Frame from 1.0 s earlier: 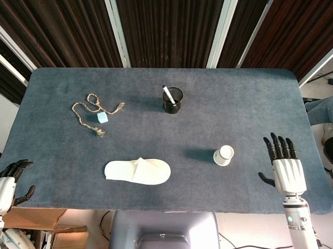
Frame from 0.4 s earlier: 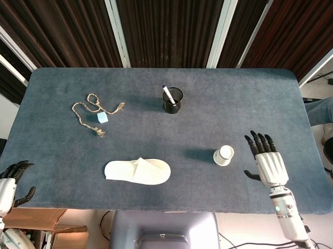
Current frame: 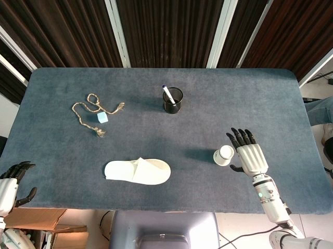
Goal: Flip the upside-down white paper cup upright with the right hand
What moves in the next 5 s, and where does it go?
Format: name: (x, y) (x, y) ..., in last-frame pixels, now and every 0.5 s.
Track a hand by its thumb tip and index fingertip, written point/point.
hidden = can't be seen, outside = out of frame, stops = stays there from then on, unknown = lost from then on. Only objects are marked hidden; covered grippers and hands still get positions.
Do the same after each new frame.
white paper cup: (224, 156) (223, 156) (220, 152) (215, 150) (208, 152) (216, 151) (222, 151) (222, 148) stops
right robot hand: (231, 165)/(227, 133) (227, 162)/(224, 137) (224, 159)/(221, 140) (218, 157)/(217, 139) (212, 159)/(211, 140) (221, 158)/(219, 139) (228, 167)/(224, 138) (229, 163)/(222, 131) (219, 158)/(206, 131) (221, 160)/(211, 139) (219, 159)/(213, 140)

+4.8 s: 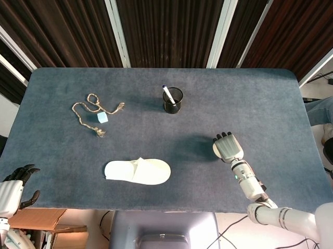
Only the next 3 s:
white paper cup: (223, 148) (219, 149) (215, 148) (219, 149) (223, 148) (227, 145) (227, 145)
right robot hand: (221, 159)/(213, 140) (217, 158)/(212, 140) (209, 156)/(207, 139) (213, 157)/(212, 134) (217, 158)/(216, 131) (223, 161)/(222, 130) (228, 165)/(227, 131)

